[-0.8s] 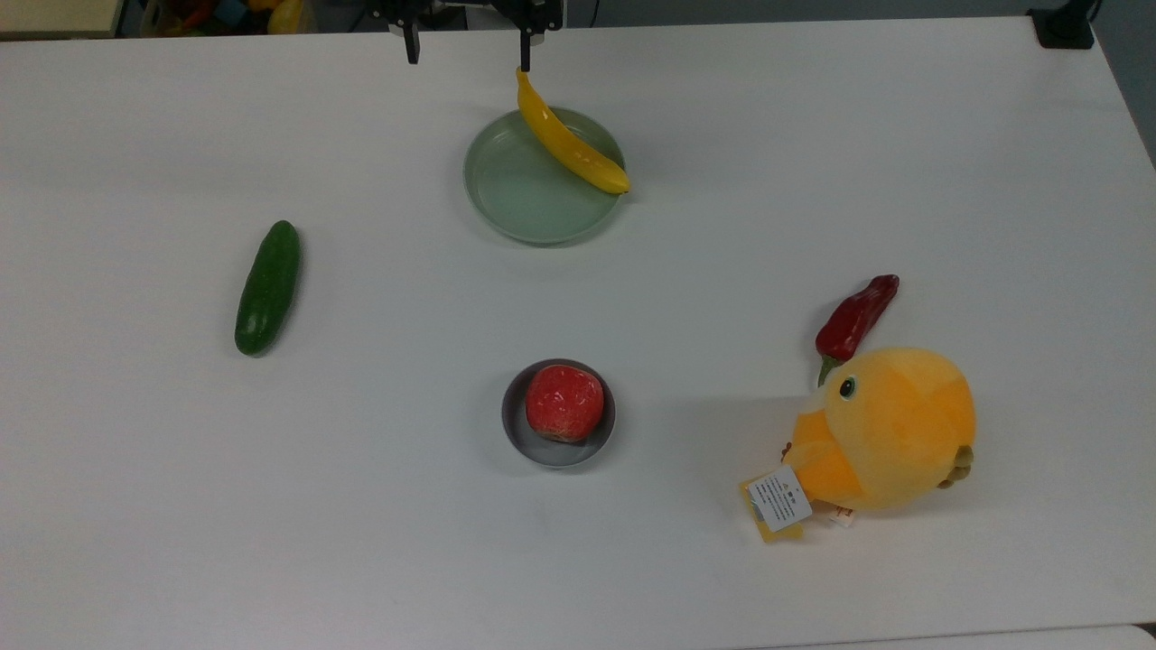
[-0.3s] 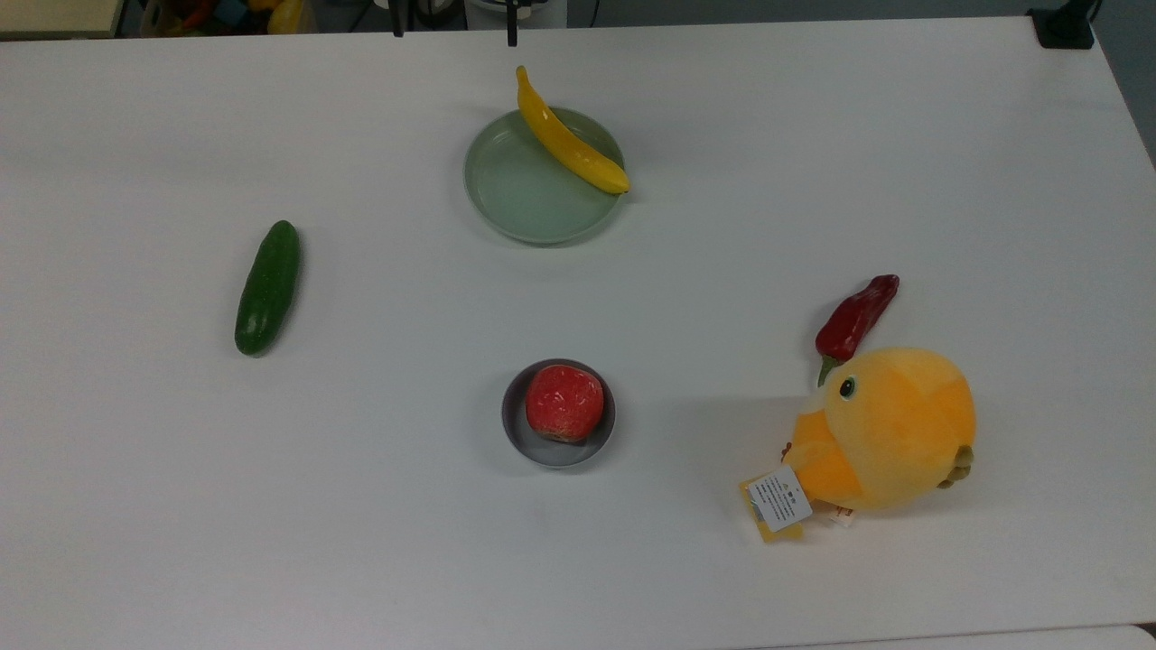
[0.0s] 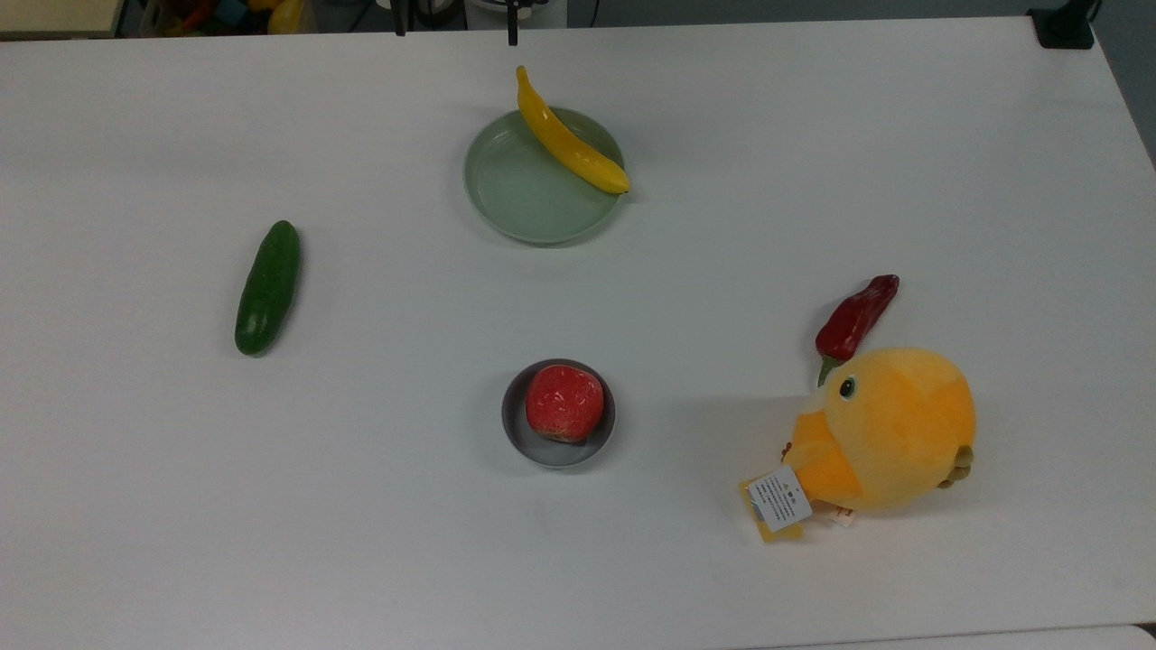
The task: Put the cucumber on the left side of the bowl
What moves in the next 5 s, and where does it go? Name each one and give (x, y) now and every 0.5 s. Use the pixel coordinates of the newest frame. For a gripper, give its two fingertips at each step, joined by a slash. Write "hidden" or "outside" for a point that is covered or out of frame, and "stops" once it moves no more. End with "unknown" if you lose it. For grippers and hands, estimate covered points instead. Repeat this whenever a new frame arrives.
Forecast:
gripper: (404, 31)/(506, 39) (405, 29)/(506, 37) (406, 29)/(507, 37) (406, 29)/(507, 38) (373, 27)/(473, 38) (255, 59)/(352, 80) (227, 144)/(318, 167) (203, 219)/(288, 241) (200, 259)/(279, 280) (221, 270)/(298, 289) (247, 286)/(282, 293)

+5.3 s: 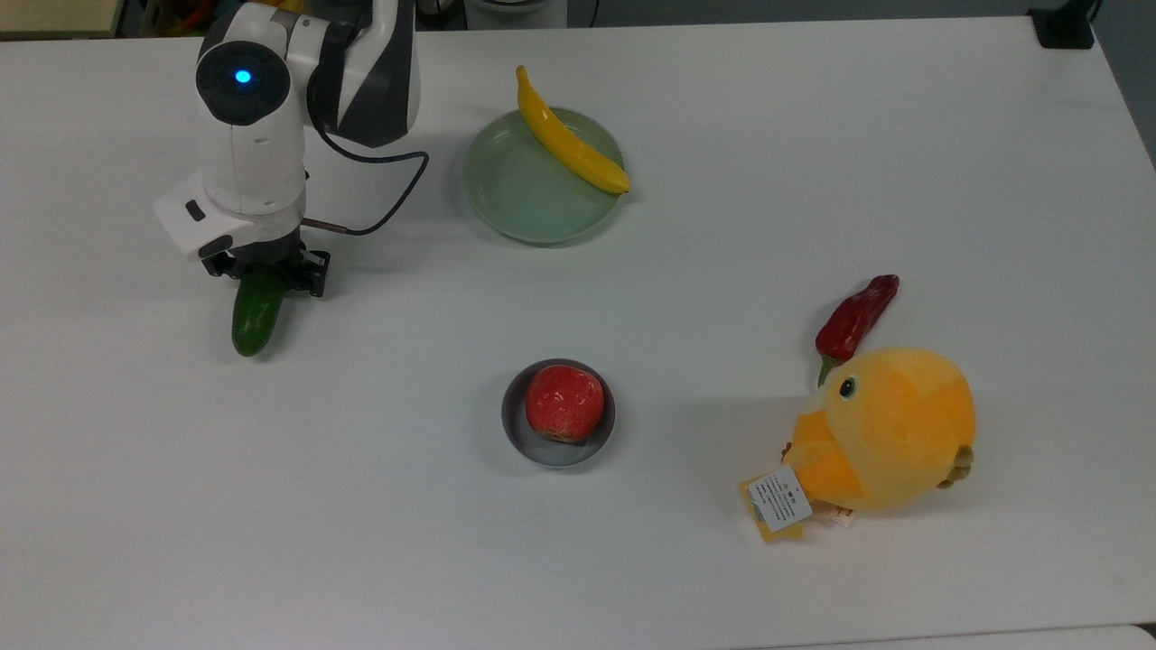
green cucumber: (264, 289) (314, 286) (505, 263) (619, 266) (653, 311) (656, 349) (654, 383) stops
gripper: (260, 291)/(276, 294) (295, 299)/(314, 302) (474, 277)/(496, 280) (608, 277)/(630, 282) (632, 324)/(661, 329) (643, 362)/(676, 366) (631, 372)/(690, 377) (629, 373)/(691, 379) (591, 308)/(678, 322) (549, 169)/(639, 184) (444, 105)/(540, 117)

